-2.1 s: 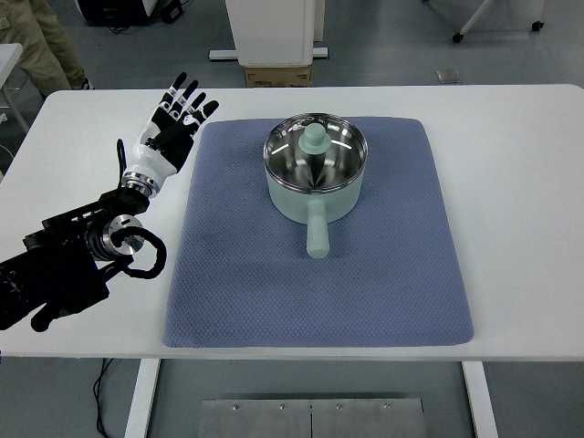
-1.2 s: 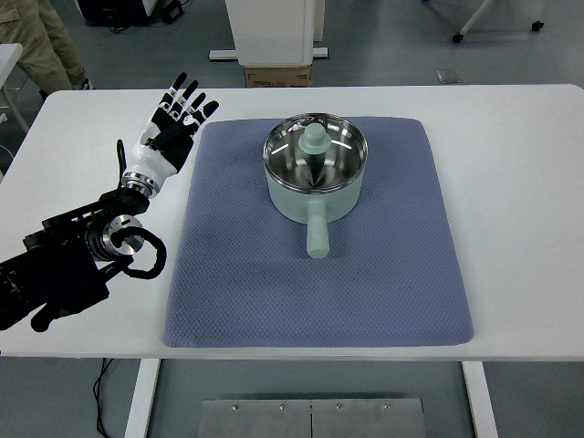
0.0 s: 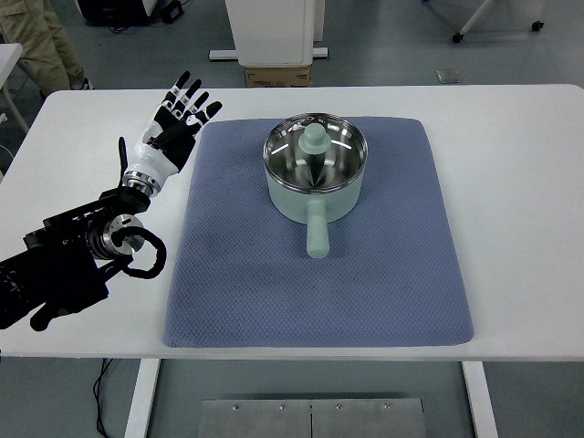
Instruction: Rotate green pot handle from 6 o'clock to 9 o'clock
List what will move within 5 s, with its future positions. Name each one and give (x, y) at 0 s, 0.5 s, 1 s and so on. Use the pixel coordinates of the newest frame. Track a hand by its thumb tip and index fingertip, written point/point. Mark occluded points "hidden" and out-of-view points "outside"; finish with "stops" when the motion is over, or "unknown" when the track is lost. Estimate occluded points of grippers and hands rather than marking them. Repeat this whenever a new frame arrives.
black and white robot hand: (198, 127)/(220, 104) (195, 127)/(217, 105) (176, 93)/(198, 76) (165, 73)/(186, 59) outside outside (378, 47)/(402, 0) (388, 141)/(456, 23) (349, 203)/(460, 123) (310, 260)/(418, 226) (283, 276)/(387, 257)

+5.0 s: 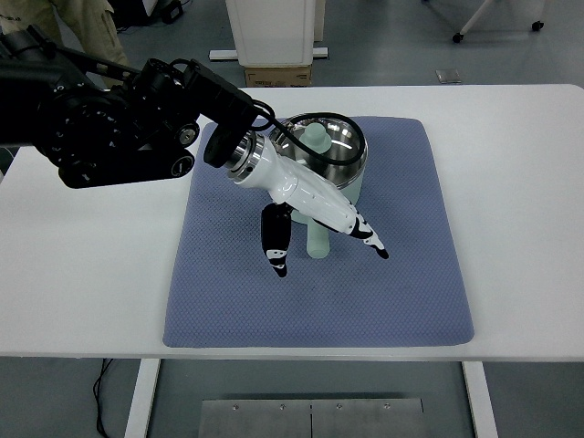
green pot with lid: (316, 173) (316, 173) (316, 173) (313, 173) (308, 172) (304, 172) (301, 170) (298, 169) (295, 168) (291, 165) (289, 164)
black and white robot hand: (283, 276)/(387, 257) (275, 272)/(376, 256) (266, 279)/(366, 270) (252, 273)/(348, 273) (232, 260)/(325, 266) (213, 248)/(301, 260) (194, 243)/(281, 258) (175, 239)/(262, 255) (156, 234)/(242, 252) (146, 219)/(230, 234) (140, 214)/(223, 227)

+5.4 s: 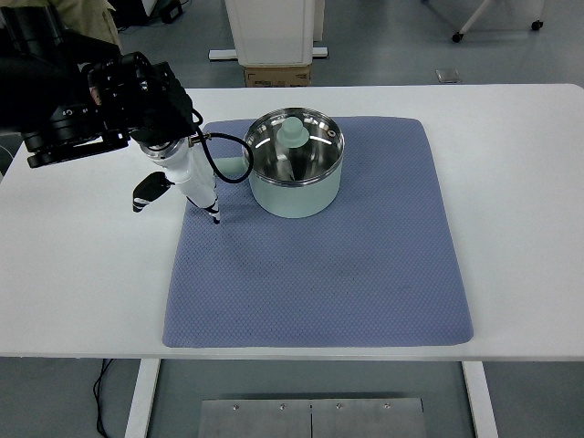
black and white robot hand: (136, 211)/(217, 223) (143, 220)/(224, 233) (149, 229)/(231, 243) (160, 232)/(244, 246) (178, 225)/(265, 238) (237, 245)/(333, 244) (347, 191)/(437, 120) (364, 140)/(423, 53) (328, 86)/(326, 34) (248, 54)/(244, 30) (207, 65)/(203, 57)

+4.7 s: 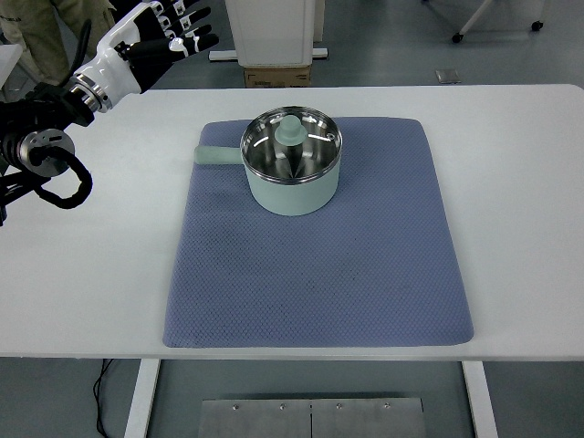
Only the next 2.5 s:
black and white robot hand: (214, 40)/(211, 28) (201, 82)/(198, 77) (155, 92)/(173, 78) (143, 91)/(165, 69) (171, 104)/(191, 81) (173, 110)/(193, 88)

